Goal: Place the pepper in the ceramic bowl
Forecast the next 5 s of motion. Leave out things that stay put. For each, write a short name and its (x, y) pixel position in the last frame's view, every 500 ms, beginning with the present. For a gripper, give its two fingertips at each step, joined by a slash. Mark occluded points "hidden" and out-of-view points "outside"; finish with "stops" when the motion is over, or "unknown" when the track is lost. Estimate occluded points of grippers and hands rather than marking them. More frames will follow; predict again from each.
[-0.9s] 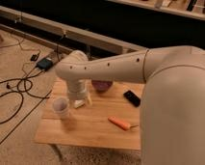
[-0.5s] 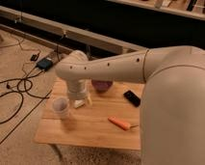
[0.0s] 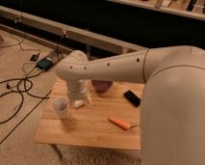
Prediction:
robot's right gripper: (72, 108)/(92, 106) (72, 108)/(92, 106) (72, 108)/(92, 106) (72, 108)/(92, 106) (81, 114)/(100, 107) (94, 125)/(110, 113) (102, 126)/(116, 113) (108, 127)/(119, 113) (111, 130)/(120, 115) (111, 131)/(119, 116) (113, 130)/(118, 119)

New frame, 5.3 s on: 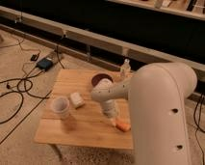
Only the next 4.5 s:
orange pepper: (121, 125) (117, 112) (114, 98) (112, 87) (109, 79) (107, 75) (105, 74) (102, 76) hidden hidden
robot's right gripper: (114, 125)/(116, 121) (112, 115)/(113, 114) (108, 97)/(109, 96) (109, 81)/(110, 81) (106, 75)/(107, 75) (105, 71)/(106, 70) (103, 71)/(105, 70) (96, 77)/(106, 69) (94, 79)/(107, 68) (93, 79)/(106, 68)

